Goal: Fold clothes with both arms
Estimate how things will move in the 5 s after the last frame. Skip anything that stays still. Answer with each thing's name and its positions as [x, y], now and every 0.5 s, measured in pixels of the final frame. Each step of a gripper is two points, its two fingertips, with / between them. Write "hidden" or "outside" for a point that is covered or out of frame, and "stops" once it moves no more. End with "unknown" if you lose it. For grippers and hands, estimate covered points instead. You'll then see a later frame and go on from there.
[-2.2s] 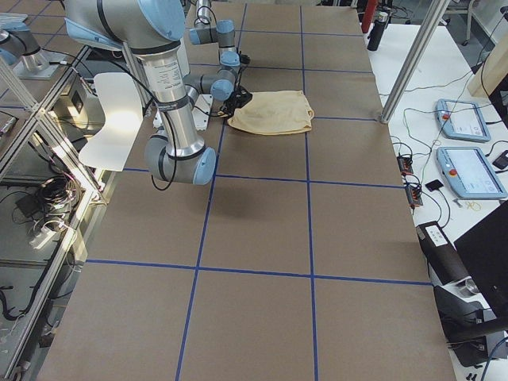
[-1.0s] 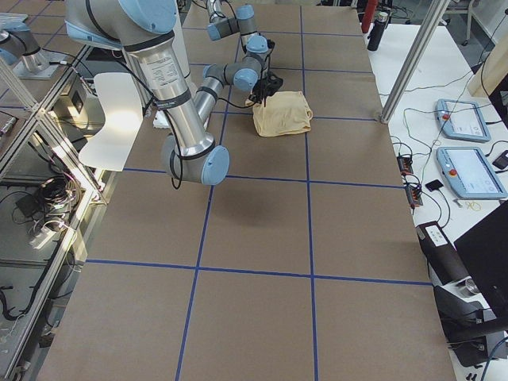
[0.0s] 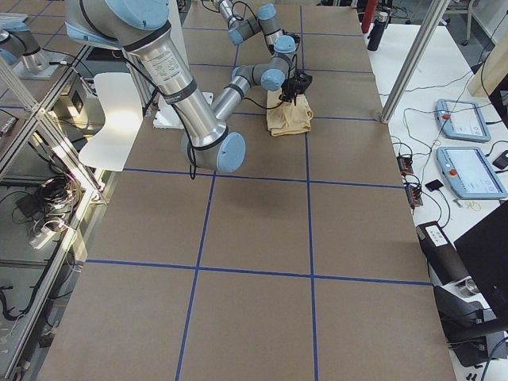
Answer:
robot's left gripper: [288, 81]/[289, 81] [291, 86]/[291, 87] [291, 88]/[292, 88] [292, 89]/[292, 89] [292, 89]/[293, 89] [292, 82]/[300, 83] [295, 71]/[303, 74] [295, 62]/[302, 65] stops
robot's right gripper: [290, 103]/[290, 103] [296, 101]/[295, 101] [299, 105]/[299, 106] [302, 106]/[301, 107] [306, 104]/[302, 109] [314, 96]/[304, 109] [300, 89]/[292, 103] [282, 94]/[279, 107] [281, 102]/[281, 112] [287, 103]/[287, 114] [300, 101]/[300, 112]

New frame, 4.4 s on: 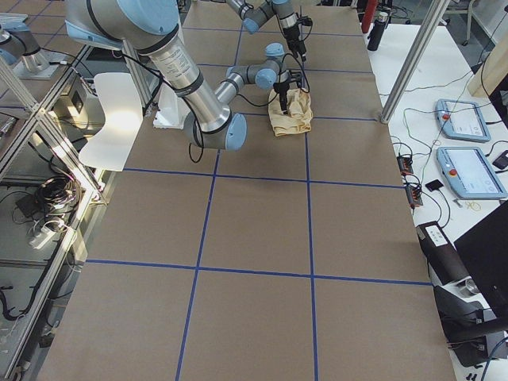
robot's left gripper: [297, 59]/[304, 62] [296, 59]/[303, 62] [296, 59]/[303, 62] [298, 57]/[305, 60] [301, 52]/[308, 56] [301, 51]/[308, 55] [302, 51]/[309, 54] [302, 50]/[309, 53] [303, 45]/[309, 48] [305, 34]/[309, 39] [310, 26]/[315, 31]
robot's right gripper: [286, 103]/[286, 114] [297, 101]/[297, 112] [311, 105]/[311, 115] [321, 99]/[321, 109] [314, 87]/[316, 99] [304, 93]/[307, 104] [306, 94]/[309, 105] [308, 96]/[311, 106] [313, 81]/[317, 92] [320, 94]/[322, 106] [326, 119]/[327, 133]

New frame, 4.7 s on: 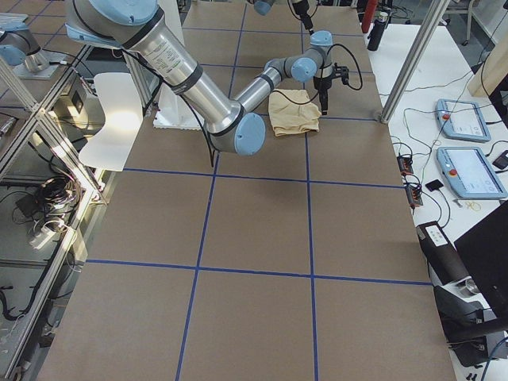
robot's left gripper: [307, 30]/[312, 35] [311, 25]/[316, 31] [312, 17]/[314, 25] outside/[307, 8] outside/[294, 1] outside outside outside stops
robot's right gripper: [323, 103]/[324, 115] [328, 127]/[330, 142] [336, 159]/[340, 175] [329, 195]/[336, 215] [309, 213]/[312, 237] [300, 224]/[300, 250] [296, 229]/[295, 255] [285, 250]/[286, 277] [277, 259]/[280, 287] stops

